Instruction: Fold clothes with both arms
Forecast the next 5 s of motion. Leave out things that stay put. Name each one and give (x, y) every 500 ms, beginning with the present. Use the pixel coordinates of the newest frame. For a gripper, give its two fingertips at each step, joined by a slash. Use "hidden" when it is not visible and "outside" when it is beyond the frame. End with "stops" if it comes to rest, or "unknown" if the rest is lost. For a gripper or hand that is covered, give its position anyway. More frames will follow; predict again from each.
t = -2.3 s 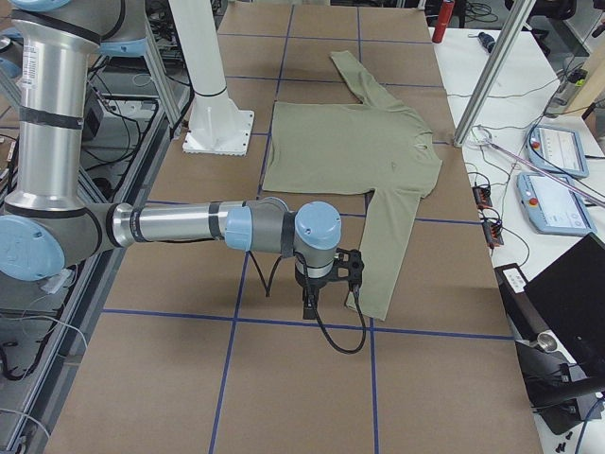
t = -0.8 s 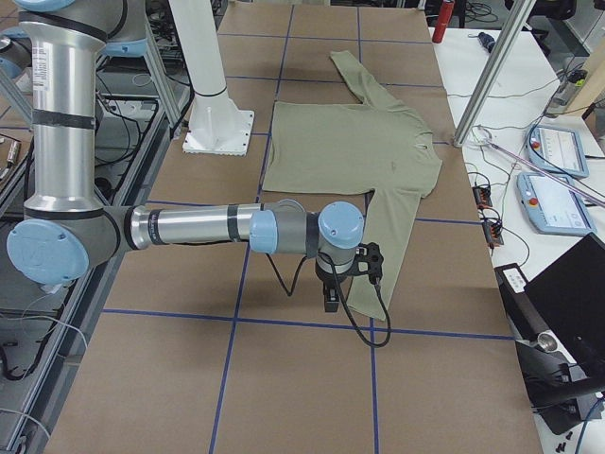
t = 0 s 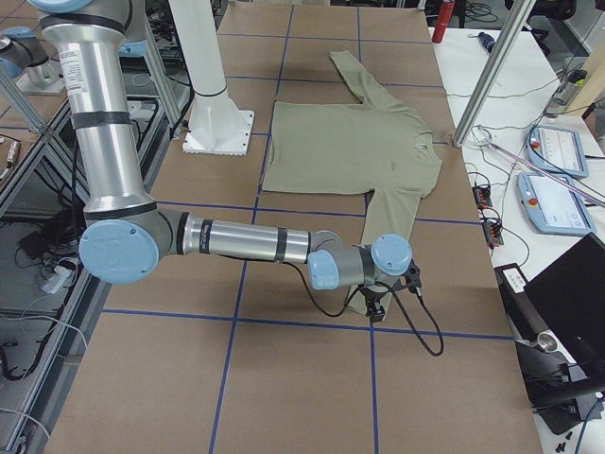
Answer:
robot's right gripper: (360, 283)/(368, 314) (365, 288)/(376, 316) (369, 290)/(379, 317) (370, 296)/(382, 323) (372, 296)/(382, 323) (366, 295)/(375, 321) (363, 297)/(371, 324) (362, 299)/(370, 324) (367, 304)/(370, 314) (370, 305)/(370, 306) (374, 278)/(374, 279)

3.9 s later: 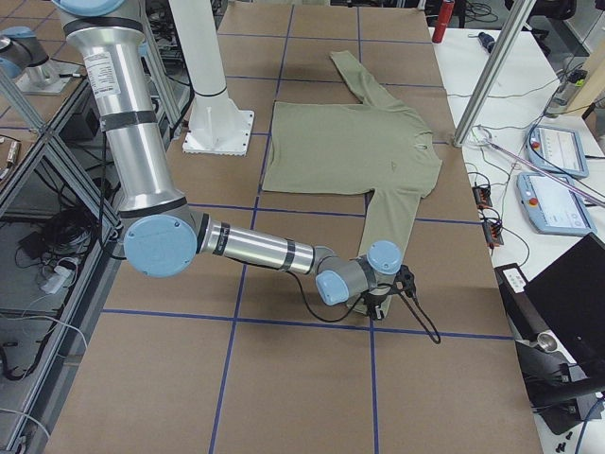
olive green long-sleeve shirt: (361, 159) (361, 158) (361, 156) (361, 155) (360, 150) (358, 145) stops
robot's right gripper: (367, 304)/(370, 314) (369, 306)/(369, 307) (373, 282)/(374, 283) (389, 227)/(389, 227) (395, 154)/(395, 155) (385, 98)/(385, 98) (371, 76)/(372, 77) (368, 90)/(369, 91) (363, 88)/(363, 89) (361, 75)/(363, 90) (362, 78)/(364, 95)

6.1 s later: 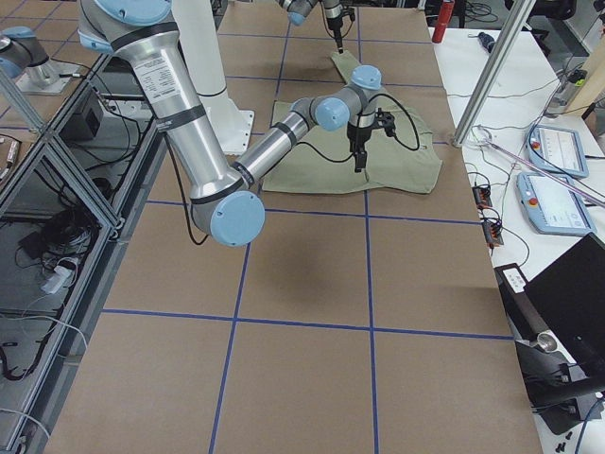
robot's right gripper: (352, 154)/(357, 173) (346, 176)/(352, 197) (346, 178)/(352, 200) (347, 177)/(353, 199) (347, 177)/(353, 198) (347, 177)/(353, 199) (347, 177)/(353, 199) (347, 178)/(353, 199) (348, 178)/(354, 199) (348, 178)/(354, 200) (343, 183)/(348, 206)

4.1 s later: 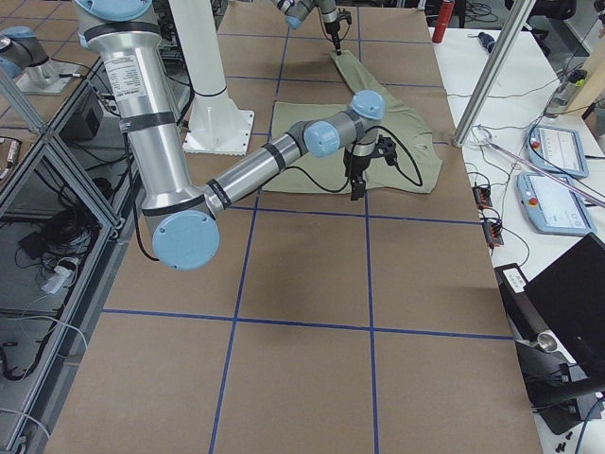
robot's left gripper: (338, 54)/(339, 57) (339, 55)/(339, 55) (339, 53)/(340, 53) (354, 57)/(354, 57) (372, 66)/(372, 67) (381, 73)/(382, 73) (370, 100)/(370, 100) (367, 120)/(367, 120) (355, 138)/(355, 138) (352, 149)/(354, 150) (348, 148)/(356, 153)
robot's right gripper: (348, 178)/(354, 199) (348, 178)/(353, 200) (341, 185)/(346, 208) (332, 200)/(336, 223) (319, 216)/(322, 241) (318, 222)/(320, 247) (319, 224)/(321, 249) (320, 225)/(322, 250) (321, 224)/(323, 249) (324, 222)/(326, 247) (328, 219)/(331, 243)

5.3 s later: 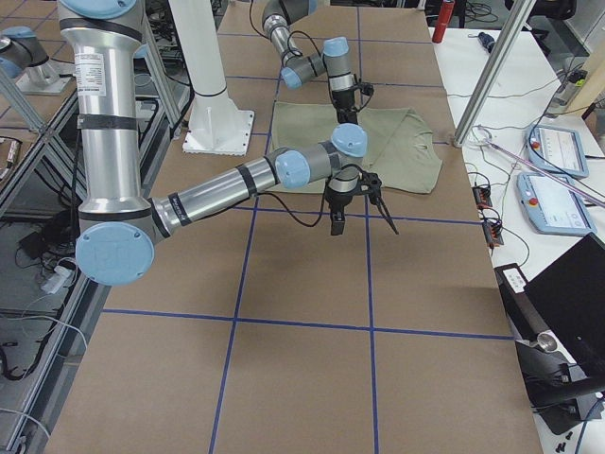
robot's left gripper: (346, 138)/(354, 143) (331, 102)/(334, 109) (321, 81)/(323, 87) (316, 74)/(318, 81) stops
robot's right gripper: (331, 210)/(334, 235) (328, 189)/(328, 212) (305, 175)/(302, 196) (280, 167)/(276, 186) (275, 168)/(271, 186) (275, 176)/(271, 193) (274, 179)/(270, 195) (273, 183)/(271, 193) (272, 184)/(269, 193) (271, 185)/(268, 195) (269, 188)/(269, 189)

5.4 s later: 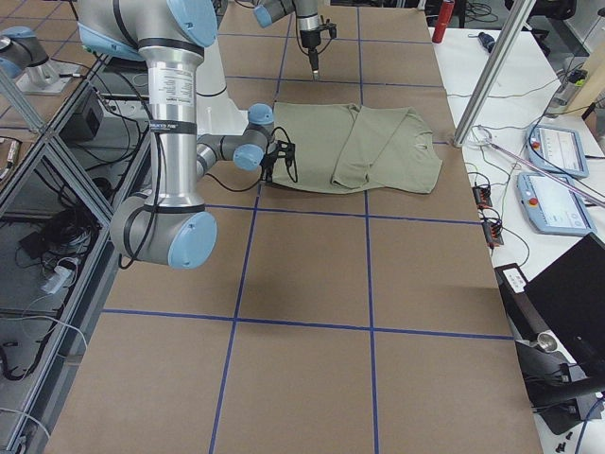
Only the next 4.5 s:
olive green long-sleeve shirt: (354, 149) (355, 149) (356, 149) (356, 149) (356, 149) (357, 149) (357, 148) (357, 147) (349, 144) (337, 140)
robot's left gripper: (315, 74)/(316, 81) (292, 87)/(294, 96) (278, 98)/(280, 109) (277, 101)/(280, 112) (278, 104)/(280, 111) (278, 104)/(280, 111) (278, 105)/(280, 110) (278, 105)/(278, 106) (275, 94)/(275, 94) (256, 83)/(257, 83)
robot's right gripper: (270, 181)/(270, 182) (271, 174)/(271, 175) (274, 173)/(273, 174) (275, 171)/(274, 172) (275, 170)/(275, 171) (276, 171)/(276, 171) (277, 170)/(277, 171) (279, 170)/(279, 171) (271, 166)/(271, 167) (253, 157)/(252, 158)

